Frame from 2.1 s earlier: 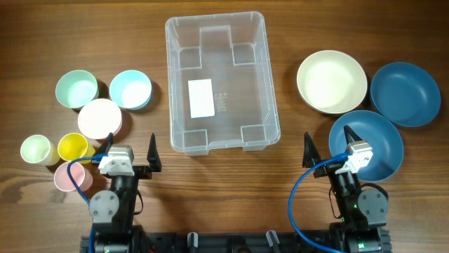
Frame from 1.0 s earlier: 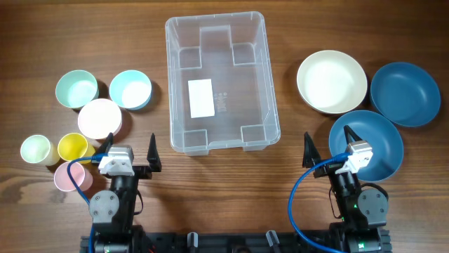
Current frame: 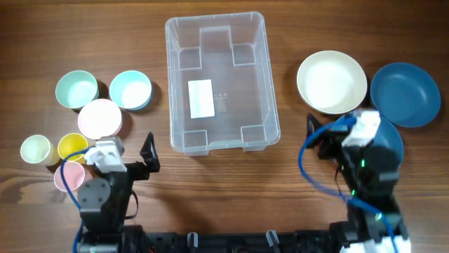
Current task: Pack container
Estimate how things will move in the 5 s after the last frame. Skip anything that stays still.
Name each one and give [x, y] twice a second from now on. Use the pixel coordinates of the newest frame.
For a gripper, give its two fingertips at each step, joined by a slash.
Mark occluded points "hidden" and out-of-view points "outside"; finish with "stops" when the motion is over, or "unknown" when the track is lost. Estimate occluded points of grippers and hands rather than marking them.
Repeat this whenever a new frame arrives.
large cream bowl: [332, 82] [332, 82] [332, 82] [343, 90] [331, 78] [257, 27] [216, 55] [214, 72] stops
large dark blue bowl: [366, 145] [366, 145] [366, 145] [369, 154] [370, 162] [370, 164] [370, 164] [370, 164] [370, 164] [373, 159] [380, 148]
large dark blue bowl: [405, 94] [405, 94] [405, 94] [412, 96] [417, 98] [417, 98] [417, 98] [417, 98] [417, 98] [420, 94] [427, 86]
robot's left gripper: [113, 137]/[150, 135] [116, 126]/[153, 120] [116, 125]/[153, 119] [116, 123]/[152, 116] [115, 121]/[152, 115] stops
robot's right gripper: [310, 114]/[345, 114] [302, 101]/[336, 103] [301, 97]/[328, 98] [307, 98]/[314, 98] [310, 82]/[310, 82] [216, 45]/[216, 45] [194, 78]/[197, 74] [322, 36]/[368, 46] [412, 137]/[425, 177] [387, 171]/[393, 203] [385, 182]/[385, 183]

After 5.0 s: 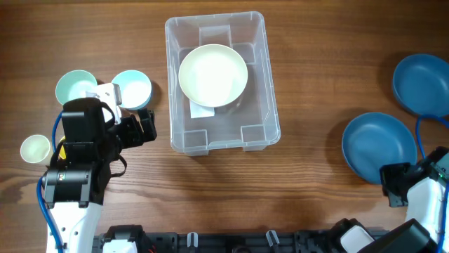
large dark blue bowl: [380, 148] [318, 88] [213, 66] [215, 73] stops
large dark blue bowl: [427, 86] [427, 86] [427, 86] [427, 86] [427, 86] [427, 86] [328, 73] [229, 59] [216, 66] [217, 70] [217, 70]
robot's left gripper: [114, 119]/[151, 113] [114, 119]/[151, 113] [114, 119]/[151, 113] [115, 121]/[152, 115] [115, 121]/[152, 115] [115, 121]/[152, 115] [115, 121]/[152, 115] [115, 121]/[152, 115] [115, 121]/[152, 115] [105, 111]/[144, 101] [99, 86]/[136, 72]
robot's right gripper: [385, 182]/[385, 183] [364, 74]/[364, 74] [247, 58]/[247, 58] [369, 17]/[392, 36] [421, 88]/[427, 121] [408, 106]/[412, 122] [409, 88]/[409, 89] [263, 45]/[263, 45] [247, 54]/[267, 53] [336, 85]/[372, 101] [339, 113]/[376, 130]

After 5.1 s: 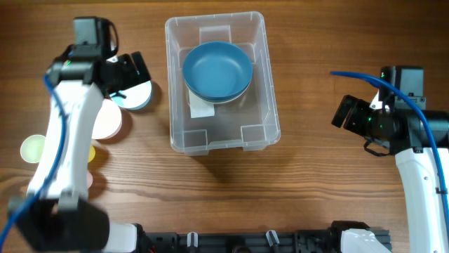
clear plastic container: [222, 83] [222, 83] [222, 83] [222, 83] [222, 83] [224, 83] [226, 84] [225, 79] [222, 76] [215, 77] [215, 77]
large cream bowl: [217, 74] [217, 74] [217, 74] [217, 74] [217, 74] [218, 74] [219, 74] [219, 67] [218, 63] stops
large dark blue bowl: [217, 72] [217, 72] [217, 72] [217, 72] [217, 72] [218, 72] [219, 72] [219, 66] [218, 62] stops
large dark blue bowl: [217, 70] [217, 70] [217, 70] [217, 70] [217, 70] [218, 70] [219, 70] [219, 64] [218, 60] stops
small light blue bowl: [130, 90] [129, 91] [125, 84] [145, 72] [210, 98] [246, 118] [249, 118] [248, 113] [243, 112] [234, 115] [234, 115]
robot's left gripper: [107, 85]/[142, 71] [137, 91]/[152, 86] [143, 79]/[144, 79] [145, 47]/[145, 47] [252, 106]/[252, 106] [267, 116]/[267, 116] [255, 94]/[267, 95] [221, 113]/[221, 113] [198, 92]/[201, 92] [182, 93]/[186, 93] [73, 67]/[104, 53]

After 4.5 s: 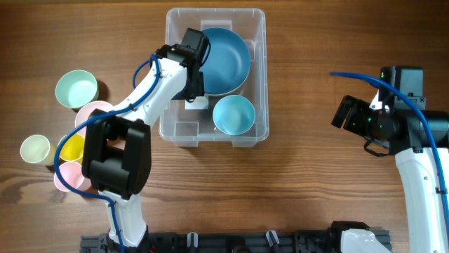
small mint green bowl: [77, 89] [77, 89] [77, 89] [78, 89] [96, 83] [192, 73] [234, 110] stops
small pale pink bowl: [98, 121] [98, 121] [98, 121] [98, 121] [98, 121] [98, 121] [98, 121] hidden [98, 121] [99, 112] [127, 101]
robot's left gripper: [182, 93]/[186, 93] [73, 67]/[104, 53] [88, 91]/[104, 79] [95, 80]/[98, 78] [92, 71]/[92, 71] [224, 69]/[225, 69] [258, 113]/[259, 113] [160, 75]/[183, 72] [108, 122]/[129, 110] [119, 119]/[121, 118] [150, 71]/[150, 71]
robot's right gripper: [339, 114]/[376, 130] [339, 113]/[376, 129] [339, 112]/[376, 127] [339, 111]/[376, 127] [339, 111]/[376, 126] [362, 112]/[397, 134] stops

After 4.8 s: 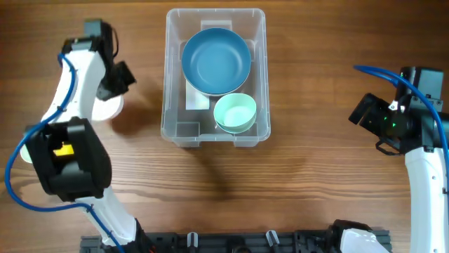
small pale pink bowl: [101, 100] [167, 104] [232, 108] [236, 111] stops
yellow cup: [72, 153] [72, 153] [72, 153] [72, 153] [72, 153] [73, 153] [74, 153] [76, 150] [82, 127] [167, 104] [188, 106]
robot's left gripper: [121, 97]/[121, 96] [227, 88]/[227, 88] [243, 98]/[264, 102] [212, 92]/[245, 96] [83, 103]/[121, 84] [68, 142]/[97, 116] [78, 152]/[102, 127] [88, 141]/[94, 135] [92, 137]/[92, 137] [199, 85]/[199, 85] [207, 111]/[207, 111]

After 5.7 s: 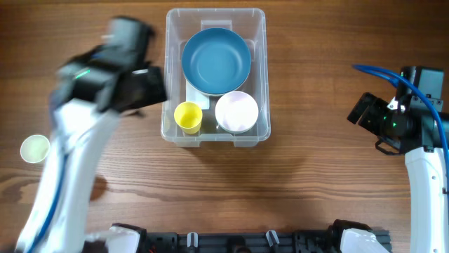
pink cup: hidden hidden [81, 166] hidden [187, 112] stops
pale green cup: [39, 150] hidden hidden [39, 150] [39, 150] [40, 150] [41, 150] [44, 148] hidden hidden [181, 101]
robot's left gripper: [131, 97]/[160, 90] [78, 182]/[96, 155] [91, 162]/[93, 158] [131, 103]/[131, 103] [193, 104]/[200, 102] [54, 113]/[78, 88] [43, 146]/[58, 122] [57, 138]/[57, 138] [143, 73]/[143, 73] [193, 96]/[193, 96] [186, 102]/[203, 99]

